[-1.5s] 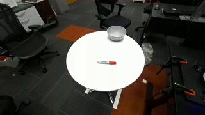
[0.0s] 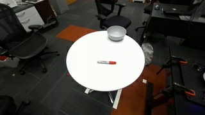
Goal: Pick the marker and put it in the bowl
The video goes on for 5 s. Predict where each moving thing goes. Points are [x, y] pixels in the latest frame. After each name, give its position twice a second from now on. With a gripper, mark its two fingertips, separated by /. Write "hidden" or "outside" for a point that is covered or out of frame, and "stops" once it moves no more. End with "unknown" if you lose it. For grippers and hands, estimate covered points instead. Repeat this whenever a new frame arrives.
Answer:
gripper: [173, 2]/[189, 9] [150, 16]/[161, 24] [136, 30]/[146, 38] [120, 37]/[129, 47] [115, 42]/[123, 51] [114, 41]/[121, 51] [110, 45]/[115, 55] [107, 49]/[112, 59] [105, 53]/[109, 62] [103, 56]/[107, 65] [103, 59]/[105, 64]

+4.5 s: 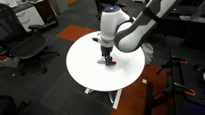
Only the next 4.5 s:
gray marker with red cap: [107, 62] [106, 61] [104, 58] [103, 45] [105, 27] [112, 17] [116, 18] [116, 23] [116, 29] [115, 35]
gripper: [103, 56]/[107, 65] [103, 59]/[105, 64] [103, 59]/[104, 62] [99, 46]/[100, 48] [102, 25]/[102, 27] [110, 15]/[109, 17] [115, 17]/[114, 19] [115, 22]/[114, 23] [115, 23]/[113, 26] [116, 21]/[111, 27]

